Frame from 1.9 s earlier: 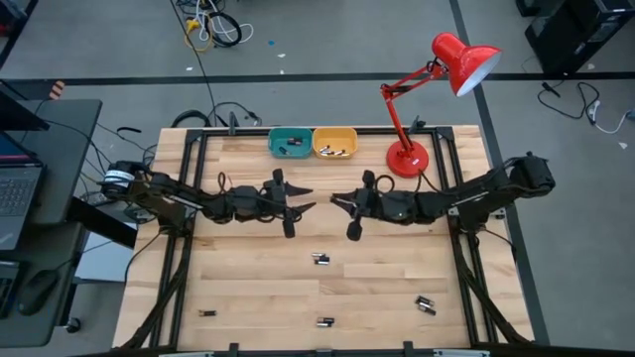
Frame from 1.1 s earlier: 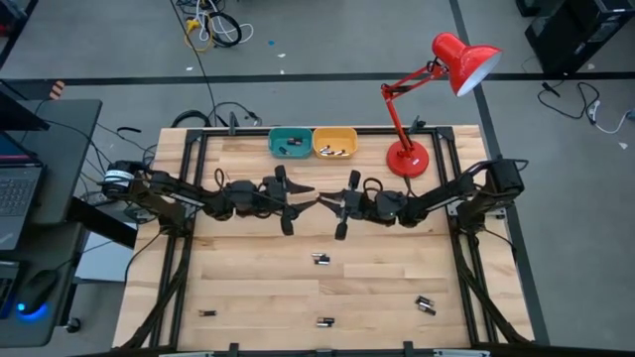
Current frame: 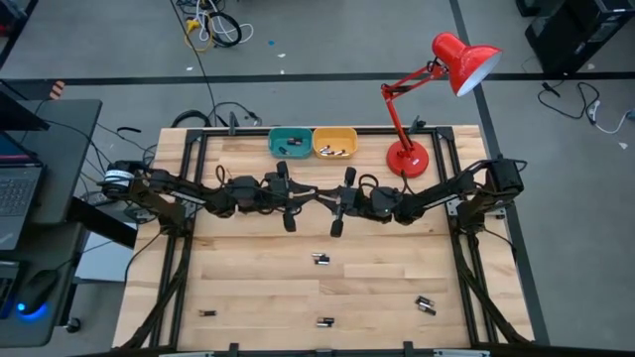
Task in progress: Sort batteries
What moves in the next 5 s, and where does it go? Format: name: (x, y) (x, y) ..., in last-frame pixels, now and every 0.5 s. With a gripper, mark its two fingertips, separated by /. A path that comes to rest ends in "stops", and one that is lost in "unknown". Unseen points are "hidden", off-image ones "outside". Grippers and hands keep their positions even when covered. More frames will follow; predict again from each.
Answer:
black battery: (315, 194) (314, 175) (300, 144) (299, 141) (295, 142) (291, 142) stops
silver battery: (424, 305) (424, 305) (424, 305) (424, 305) (424, 305) (424, 305) hidden hidden hidden hidden (427, 331)
black battery: (428, 310) (428, 310) (428, 310) (428, 310) (428, 310) (428, 310) (428, 310) hidden hidden hidden (431, 348)
robot's left gripper: (318, 188)/(319, 192) (314, 171)/(315, 175) (291, 132)/(294, 135) (289, 130)/(292, 133) (293, 129)/(299, 136) (316, 165)/(315, 177) (325, 199)/(323, 212) (325, 200)/(324, 213) (325, 196)/(325, 209) stops
robot's right gripper: (312, 196)/(313, 193) (318, 186)/(323, 179) (319, 209)/(323, 199) (321, 217)/(325, 207) (337, 237)/(340, 227) (386, 255)/(389, 245) (415, 284)/(419, 275) (426, 297)/(430, 289) (424, 304)/(427, 296) (426, 297)/(428, 292) (427, 291)/(428, 289)

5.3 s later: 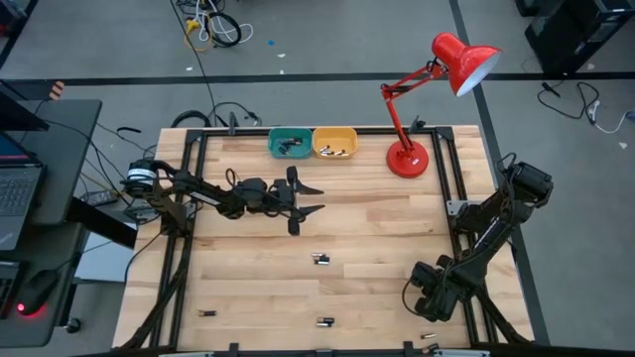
black battery: hidden hidden hidden (328, 203) (322, 200) (321, 197) hidden hidden hidden hidden (297, 151)
robot's left gripper: (324, 193)/(325, 206) (325, 198)/(325, 211) (325, 202)/(325, 217) (325, 192)/(327, 209) (333, 196)/(334, 208) (333, 193)/(333, 196) (320, 164)/(321, 167) (299, 139)/(301, 141) (288, 138)/(292, 141) (297, 152)/(302, 161) (307, 209)/(307, 220)
robot's right gripper: (427, 290)/(427, 289) (394, 259)/(395, 257) (348, 222)/(349, 219) (328, 203)/(328, 200) (323, 201)/(323, 199) (324, 198)/(325, 193) (327, 191)/(333, 180) (329, 202)/(334, 191) (329, 203)/(334, 192) (329, 224)/(331, 213) (329, 262)/(328, 251)

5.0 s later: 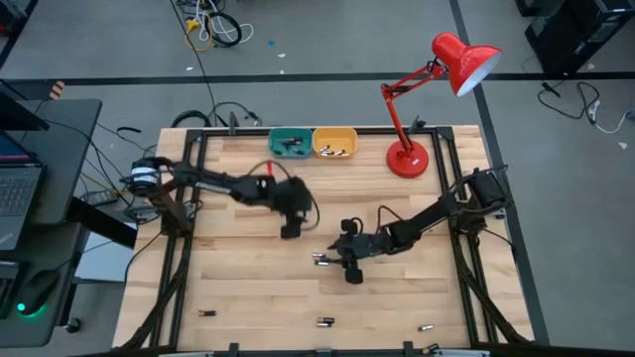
black battery: (321, 259) (322, 266) (322, 271) (322, 273) (321, 268) (321, 263) (321, 260) (321, 257) hidden hidden hidden
silver battery: (321, 263) (321, 270) (321, 276) stops
robot's left gripper: (307, 209)/(307, 220) (310, 235)/(309, 246) (310, 260)/(308, 272) (314, 264)/(313, 276) (315, 262)/(314, 274) (317, 260)/(316, 272) (318, 257)/(317, 263) (320, 258)/(320, 261) (314, 203)/(314, 207) (298, 147)/(300, 150) (291, 145)/(293, 148)
robot's right gripper: (329, 262)/(328, 251) (332, 268)/(331, 258) (336, 278)/(335, 266) (337, 290)/(336, 275) (332, 281)/(332, 267) (330, 273)/(329, 260) (328, 270)/(328, 258) (329, 270)/(330, 258) (339, 258)/(341, 247) (342, 243)/(345, 233) (329, 239)/(331, 228)

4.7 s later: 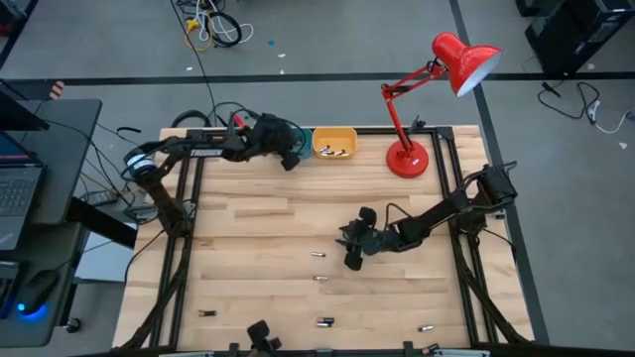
silver battery: (319, 255) (319, 255) (319, 255) (319, 255) (318, 252) (319, 238) (324, 199) (333, 160) (338, 147) (341, 147) (343, 152)
robot's left gripper: (294, 140)/(296, 143) (289, 140)/(293, 146) (294, 138)/(301, 149) (302, 177)/(305, 189) (303, 203)/(306, 217) (300, 203)/(304, 217) (291, 214)/(296, 227) (292, 221)/(295, 234) (301, 236)/(301, 250) (307, 247)/(305, 261) (305, 256)/(302, 270)
robot's right gripper: (336, 239)/(339, 229) (329, 239)/(330, 228) (323, 248)/(323, 236) (320, 259)/(319, 246) (321, 253)/(321, 247) (320, 245)/(320, 243) (320, 200)/(320, 199) (333, 159)/(334, 158) (339, 141)/(341, 140) (335, 145)/(340, 141) (312, 198)/(314, 191)

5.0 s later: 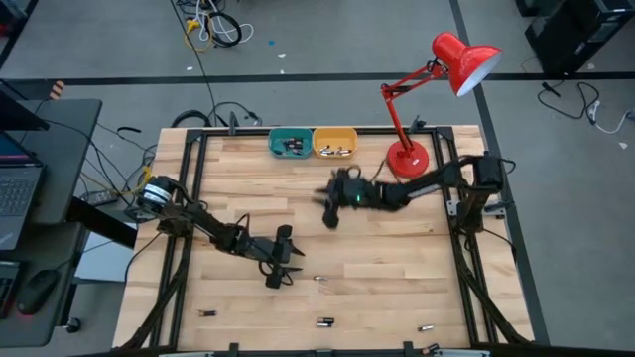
silver battery: (320, 278) (320, 278) (320, 278) (320, 278) (320, 278) (320, 278) (319, 269) (317, 252) (319, 235) (321, 204) (328, 170)
robot's left gripper: (305, 256)/(302, 270) (311, 265)/(308, 279) (315, 269)/(313, 283) (314, 268)/(312, 283) (314, 268)/(312, 282) (313, 267)/(313, 281) (314, 266)/(313, 280) (314, 265)/(314, 279) (312, 255)/(314, 268) (305, 253)/(308, 265) (303, 239)/(308, 251)
robot's right gripper: (312, 198)/(314, 191) (319, 267)/(318, 258) (327, 290)/(327, 277) (321, 286)/(321, 273) (323, 279)/(323, 277) (321, 281)/(321, 280) (318, 271)/(318, 268) (318, 252)/(318, 250) (321, 236)/(321, 234) (319, 216)/(320, 214) (332, 159)/(333, 158)

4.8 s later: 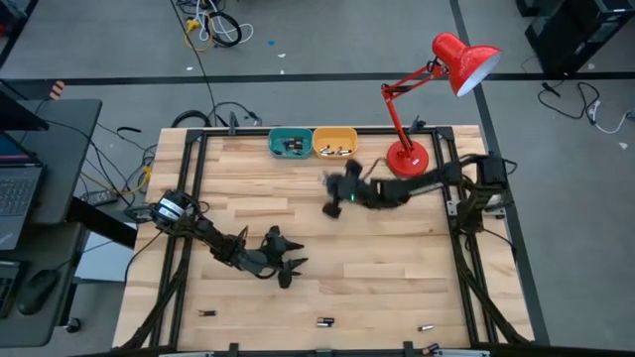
silver battery: (325, 178) (333, 158) hidden (343, 148) stops
robot's left gripper: (305, 247)/(308, 259) (305, 238)/(310, 250) (290, 262)/(290, 275) (239, 294)/(241, 307) (212, 309)/(214, 324) (202, 308)/(203, 324) (207, 308)/(208, 313) (221, 297)/(222, 300) (246, 260)/(248, 263) (270, 223)/(271, 226) (288, 182)/(289, 185)
robot's right gripper: (324, 182)/(325, 180) (340, 144)/(344, 140) (321, 168)/(326, 161) (315, 200)/(318, 190) (330, 207)/(333, 197) (334, 206)/(336, 197) (334, 212)/(336, 202) stops

